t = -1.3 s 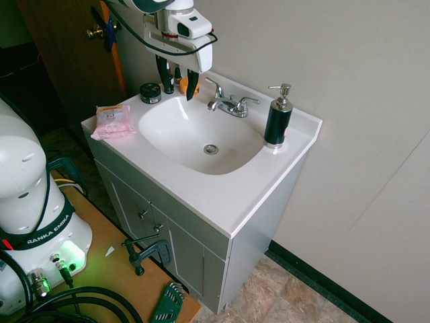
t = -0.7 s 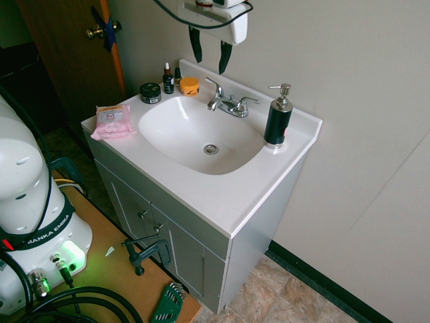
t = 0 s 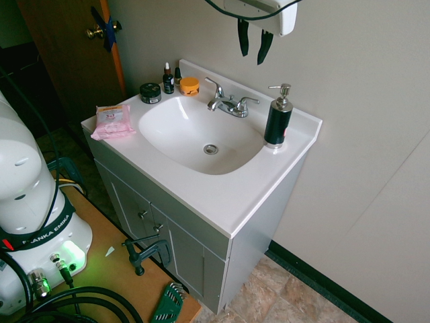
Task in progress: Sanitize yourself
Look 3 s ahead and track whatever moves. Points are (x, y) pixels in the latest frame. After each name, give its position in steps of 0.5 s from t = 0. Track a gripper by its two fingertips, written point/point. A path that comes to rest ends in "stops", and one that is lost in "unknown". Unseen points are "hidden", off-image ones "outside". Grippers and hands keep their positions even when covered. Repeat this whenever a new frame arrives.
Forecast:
gripper: (263, 63)/(247, 53) (281, 68)/(275, 64) (290, 79)/(290, 79) (287, 85)/(287, 85) (286, 89)/(286, 89) (286, 80)/(286, 80) (256, 67)/(256, 67)

